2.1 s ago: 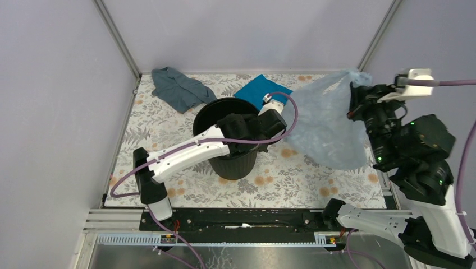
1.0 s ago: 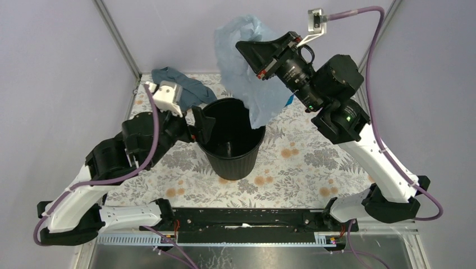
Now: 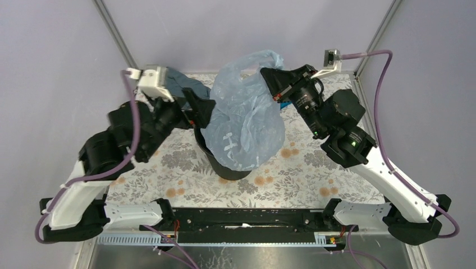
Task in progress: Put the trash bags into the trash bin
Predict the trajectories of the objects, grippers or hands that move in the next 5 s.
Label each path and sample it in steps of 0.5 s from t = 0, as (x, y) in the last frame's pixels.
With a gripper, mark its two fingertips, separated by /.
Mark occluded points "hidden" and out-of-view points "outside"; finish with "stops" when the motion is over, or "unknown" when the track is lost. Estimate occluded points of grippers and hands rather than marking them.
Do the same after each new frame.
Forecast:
light blue plastic trash bag: (243, 115) (237, 107) (228, 100) (233, 100) (233, 99) (226, 104) (230, 108) (233, 117) (234, 124) (232, 124) (231, 127)
robot's left gripper: (189, 99)/(216, 101) (200, 118)/(221, 129) (163, 118)/(185, 120) (223, 127)/(242, 141) (215, 114)/(232, 115) (202, 126)/(224, 129) (188, 112)/(213, 118) (193, 95)/(217, 95) (222, 124)/(231, 124) (207, 100)/(225, 101) (239, 94)/(246, 94)
robot's right gripper: (263, 68)/(263, 68) (231, 47)/(231, 47) (217, 58)/(217, 58) (241, 51)/(241, 51) (228, 54)/(228, 54) (230, 81)/(230, 81) (247, 88)/(247, 88) (253, 102)/(253, 102) (256, 99)/(256, 99) (249, 109)/(249, 109) (250, 113)/(250, 113)

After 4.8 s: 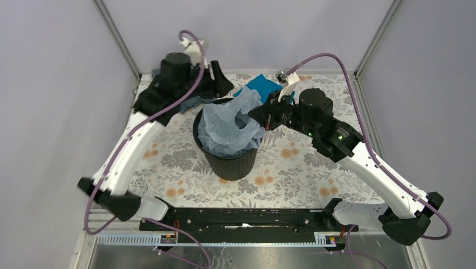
light blue plastic trash bag: (231, 126) (231, 131) (231, 130) (244, 139) (255, 143) (259, 143) (258, 145) (257, 144) (257, 143) (260, 147) (262, 149)
black trash bin: (229, 137) (229, 137) (229, 137) (243, 145) (254, 151) stops
robot's left gripper: (221, 86)/(234, 86) (235, 119)/(244, 120) (188, 97)/(211, 95) (213, 127)/(227, 125) (210, 111)/(231, 110) (249, 133)/(264, 146) (250, 132)/(256, 135) (248, 134)/(251, 136) (222, 136)/(231, 138) (237, 126)/(261, 129) (255, 142)/(275, 156)
robot's right gripper: (250, 112)/(250, 112) (248, 116)/(248, 116) (250, 121)/(250, 121) (252, 121)/(252, 121) (261, 125)/(261, 125) (261, 116)/(261, 116) (259, 116)/(262, 117) (252, 125)/(261, 121) (275, 136)/(275, 136) (278, 142)/(278, 142) (277, 143)/(277, 143)

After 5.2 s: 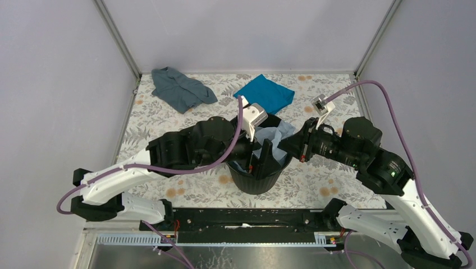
robot's left gripper: (262, 146)/(280, 164) (256, 139)/(271, 148) (215, 141)/(215, 141) (196, 152)/(196, 152) (195, 168)/(195, 168) (189, 170)/(189, 170) (208, 169)/(208, 169) (207, 157)/(208, 157) (205, 157)/(211, 157) (184, 153)/(206, 155) (209, 138)/(230, 149)
robot's right gripper: (276, 143)/(276, 143) (277, 143)/(277, 143) (307, 142)/(307, 142) (322, 155)/(322, 155) (323, 167)/(323, 167) (314, 177)/(314, 177) (303, 170)/(304, 170) (293, 155)/(304, 155) (296, 167)/(311, 157) (292, 152)/(310, 141) (289, 141)/(301, 134)

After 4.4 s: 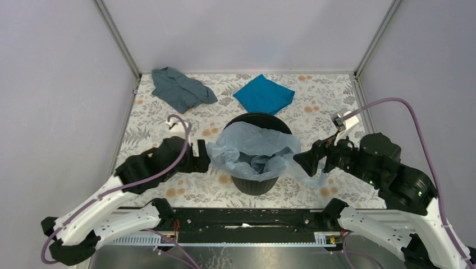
light blue plastic trash bag: (258, 152) (259, 153) (260, 153) (261, 153) (262, 152) (260, 147) (258, 141) (257, 144) (255, 145) (245, 136) (248, 137)
black trash bin: (257, 153) (257, 153) (257, 153) (257, 153) (257, 153) (257, 153) (257, 153) (255, 155) (252, 156) (246, 147) (249, 146)
robot's left gripper: (187, 158)/(209, 159) (200, 137)/(222, 146) (214, 139)/(233, 152) (212, 135)/(230, 145) (210, 129)/(230, 138) (218, 118)/(227, 121) (214, 108)/(221, 109) (218, 131)/(221, 131) (217, 137)/(224, 137) (211, 140)/(221, 139) (197, 138)/(213, 137)
robot's right gripper: (294, 155)/(311, 144) (289, 143)/(303, 135) (291, 141)/(299, 136) (285, 146)/(299, 136) (292, 136)/(293, 135) (292, 121)/(292, 121) (292, 112)/(292, 112) (292, 124)/(297, 124) (296, 143)/(316, 141) (278, 147)/(283, 147) (278, 130)/(292, 129)

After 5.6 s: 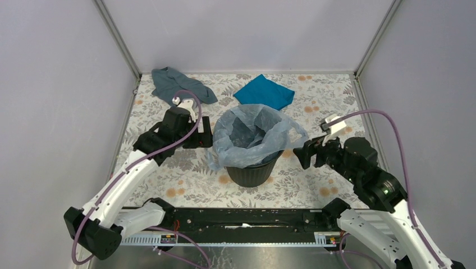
robot's left gripper: (192, 140)/(213, 139) (190, 147)/(211, 146) (199, 158)/(215, 156) (209, 162)/(211, 161) (211, 171)/(211, 171) (216, 167)/(216, 167) (221, 172)/(221, 172) stops
robot's right gripper: (294, 149)/(311, 139) (286, 156)/(296, 144) (286, 152)/(296, 140) (285, 151)/(285, 151) (285, 157)/(286, 156) (282, 158)/(284, 158) (275, 164)/(279, 164) (283, 151)/(301, 153) (265, 124)/(285, 116) (239, 134)/(251, 129) (239, 118)/(255, 113)

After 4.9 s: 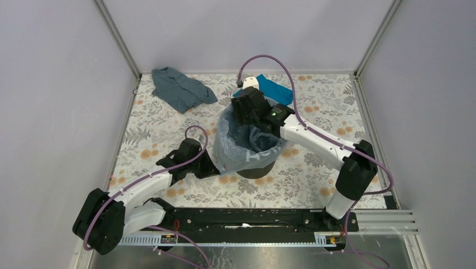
black trash bin: (254, 139) (254, 138) (254, 138) (254, 138) (255, 138) (255, 137) (255, 137) (255, 137) (255, 137) (253, 137) (242, 138)
robot's left gripper: (219, 173)/(219, 172) (218, 173)/(219, 172) (218, 172)/(219, 172) (218, 171)/(219, 170) (218, 171)/(220, 170) (218, 171)/(219, 171) (216, 171)/(219, 170) (211, 170)/(218, 168) (197, 154)/(211, 149) (175, 126)/(195, 124) (165, 117)/(187, 115)
robot's right gripper: (239, 116)/(255, 111) (256, 133)/(276, 126) (231, 143)/(249, 137) (245, 138)/(265, 132) (239, 146)/(259, 139) (240, 146)/(259, 139) (239, 135)/(259, 129) (254, 111)/(277, 105) (320, 94)/(343, 100) (294, 125)/(310, 133) (258, 134)/(268, 146)

